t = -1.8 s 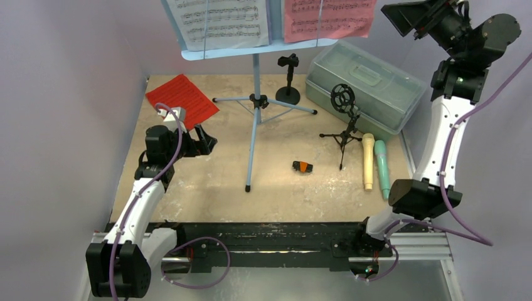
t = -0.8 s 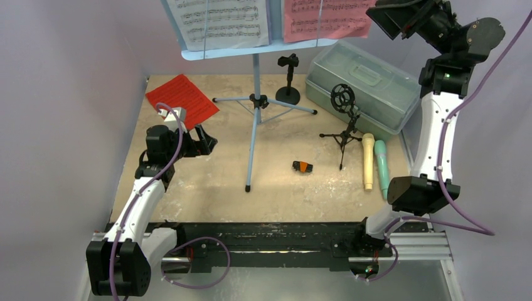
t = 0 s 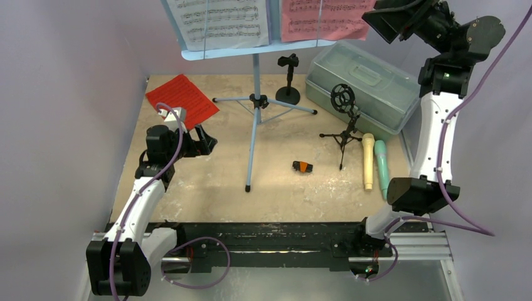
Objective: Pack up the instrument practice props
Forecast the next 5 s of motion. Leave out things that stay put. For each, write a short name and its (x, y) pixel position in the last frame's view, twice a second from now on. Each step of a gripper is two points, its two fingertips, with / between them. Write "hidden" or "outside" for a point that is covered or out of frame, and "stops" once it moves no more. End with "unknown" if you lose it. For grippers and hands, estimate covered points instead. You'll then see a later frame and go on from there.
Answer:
pink sheet of music: (327, 18) (326, 20) (325, 21) (322, 18) (321, 18) (321, 18) (321, 18) (319, 19) (318, 19) (320, 18) (347, 8)
robot's right gripper: (364, 13)/(373, 2) (365, 20)/(375, 3) (365, 19)/(374, 6) (362, 26)/(376, 1) (367, 6)/outside (358, 0)/outside (357, 6)/outside (356, 9)/outside outside outside outside

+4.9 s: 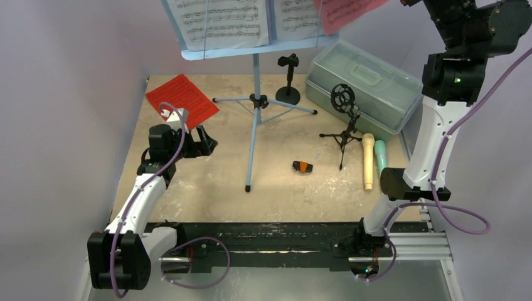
pink sheet of music: (345, 8) (360, 9) (350, 32) (330, 94) (320, 143) (306, 152) (286, 150) (252, 140) (213, 127) (195, 115) (190, 111)
robot's left gripper: (197, 144)/(216, 143) (197, 144)/(217, 143) (205, 139)/(223, 141) (235, 142)/(247, 158) (277, 153)/(287, 175) (281, 153)/(282, 154) (270, 153)/(270, 153) (227, 147)/(227, 147) (191, 131)/(191, 131) (175, 106)/(175, 106) (174, 98)/(174, 98)
robot's right gripper: outside outside outside (361, 85)/(361, 85) (331, 129)/(331, 129) (325, 134)/(325, 134) (320, 148)/(323, 138) (320, 153)/(327, 135) stops

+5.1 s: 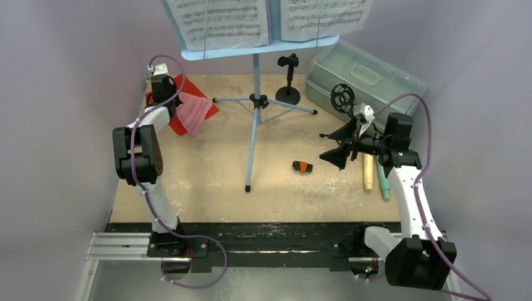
pink sheet of music: (190, 111) (188, 109) (185, 109) (181, 109) (177, 108) (175, 107) stops
robot's left gripper: (173, 99)/(173, 99) (168, 100)/(168, 100) (168, 103)/(169, 103) (158, 112)/(174, 103) (161, 125)/(177, 110) (179, 139)/(195, 128) (192, 142)/(210, 137) (197, 140)/(215, 139) stops
robot's right gripper: (320, 155)/(327, 137) (320, 155)/(327, 137) (320, 155)/(328, 137) (320, 155)/(328, 137) (320, 155)/(328, 136) (321, 159)/(328, 139) (324, 162)/(332, 140) (334, 135)/(344, 108) (339, 84)/(352, 57) (354, 36)/(372, 7) (362, 9)/outside

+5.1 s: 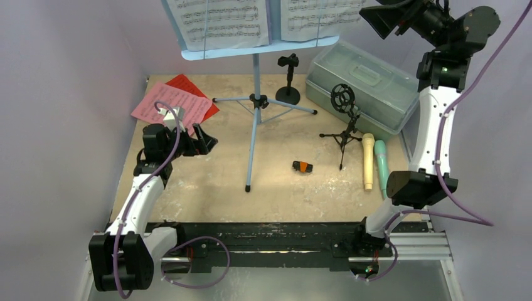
white sheet of music: (325, 17) (325, 16) (326, 19) (343, 22) (350, 38) (356, 54) (346, 92) (336, 129) (324, 159) (312, 159) (306, 161)
robot's left gripper: (198, 141)/(216, 140) (199, 142)/(217, 141) (199, 141)/(217, 140) (202, 137)/(219, 138) (211, 137)/(225, 141) (225, 139)/(236, 147) (240, 152)/(247, 160) (251, 167)/(256, 172) (259, 181)/(265, 186) (267, 191)/(272, 188) (276, 184)/(279, 181)
robot's right gripper: (362, 9)/outside (362, 11)/(367, 1) (365, 8)/(365, 8) (385, 9)/(385, 9) (410, 30)/(410, 30) (391, 84)/(391, 84) (365, 129)/(365, 129) (346, 154)/(346, 154) (328, 160)/(328, 160) (319, 160)/(319, 160) (319, 169)/(319, 169)

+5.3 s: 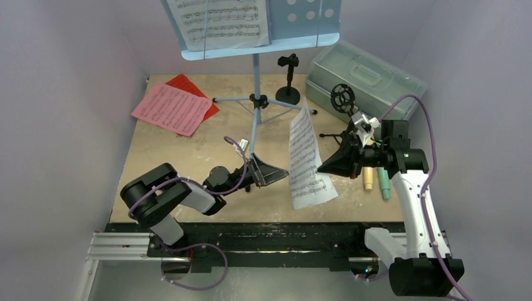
white sheet of music: (308, 162) (310, 160) (309, 157) (307, 158) (301, 168) (280, 166) (250, 152) (214, 132) (185, 118) (183, 115) (181, 112)
robot's left gripper: (285, 176)/(287, 173) (289, 176)/(293, 169) (295, 165)/(295, 159) (289, 159)/(289, 158) (284, 165)/(284, 165) (261, 167)/(261, 167) (232, 157)/(232, 157) (202, 140)/(202, 140) (175, 122)/(175, 122) (167, 123)/(167, 123) (161, 133)/(173, 120)
robot's right gripper: (318, 168)/(318, 168) (319, 167)/(319, 167) (320, 165)/(320, 165) (320, 161)/(320, 161) (321, 161)/(321, 161) (320, 169)/(325, 152) (320, 174)/(326, 152) (320, 176)/(327, 153) stops

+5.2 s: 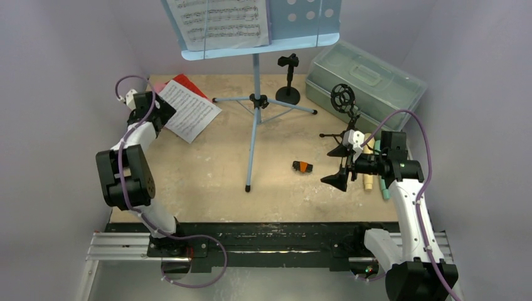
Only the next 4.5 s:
robot's left gripper: (155, 129)/(170, 113) (166, 129)/(181, 114) (167, 117)/(184, 109) (168, 96)/(187, 93) (178, 91)/(195, 89) (178, 69)/(192, 69) (156, 25)/(172, 29) (164, 12)/(173, 10) (164, 4)/(169, 3) (169, 4)/(172, 3)

